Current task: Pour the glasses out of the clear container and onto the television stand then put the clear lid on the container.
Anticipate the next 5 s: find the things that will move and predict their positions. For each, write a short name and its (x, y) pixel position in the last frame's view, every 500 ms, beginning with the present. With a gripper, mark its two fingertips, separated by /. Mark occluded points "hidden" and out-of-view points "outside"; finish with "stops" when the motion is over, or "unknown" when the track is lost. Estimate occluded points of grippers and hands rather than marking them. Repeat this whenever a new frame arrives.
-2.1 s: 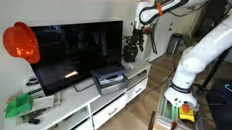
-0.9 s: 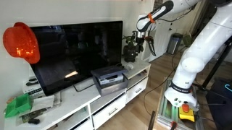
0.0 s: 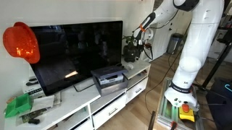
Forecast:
clear plastic container: (129, 67) (129, 67) (129, 67) (129, 67) (129, 67) (129, 67) (129, 66) (128, 66) (131, 64) (131, 63) (128, 62)
dark sunglasses: (129, 68) (129, 68) (129, 68) (129, 68) (129, 68) (129, 68) (128, 67) (128, 66) (130, 65) (130, 64) (128, 63)
gripper: (139, 58)/(137, 60) (138, 59)/(136, 61) (137, 60)/(134, 62) (136, 62)/(133, 64) (134, 63)/(131, 64) (133, 64)/(131, 64) (131, 63)/(131, 63) (131, 62)/(131, 62) (134, 61)/(133, 60) (135, 60)/(134, 59) (133, 59)/(133, 58)

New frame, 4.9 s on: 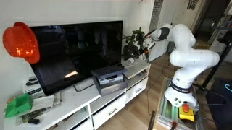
clear plastic container: (129, 62) (126, 59) (126, 57) (127, 58) (128, 59) (129, 60) (129, 63) (130, 66) (129, 66) (127, 65) (127, 64)
dark sunglasses: (129, 63) (127, 61) (127, 60) (136, 69) stops
gripper: (133, 59)/(133, 58) (131, 57)/(131, 57) (130, 55)/(130, 55) (131, 56)/(131, 56) (131, 56)/(131, 56) (131, 55)/(131, 54) (131, 59)/(131, 59) (131, 62)/(131, 62) (130, 62)/(130, 62) (128, 61)/(128, 62) (132, 54)/(131, 56)

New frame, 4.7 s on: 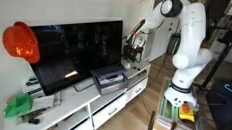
gripper: (128, 58)/(127, 60) (140, 53)/(137, 55) (153, 56)/(149, 57) (152, 57)/(148, 57) (153, 58)/(148, 58) (152, 62)/(146, 62) (151, 64)/(147, 64) (149, 64)/(145, 64) (148, 65)/(146, 65) (148, 65)/(147, 65) (148, 59)/(148, 59)

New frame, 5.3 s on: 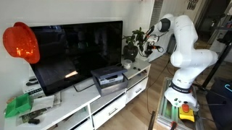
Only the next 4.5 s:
clear round lid: (142, 58) (138, 57) (134, 58) (130, 60) (128, 60) stops
gripper: (148, 57)/(147, 57) (143, 57)/(143, 57) (137, 58)/(137, 58) (133, 58)/(133, 58) (132, 59)/(132, 59) (132, 59)/(132, 59) (132, 60)/(131, 60) (132, 60)/(131, 60) (133, 59)/(131, 60) (138, 54)/(133, 54)

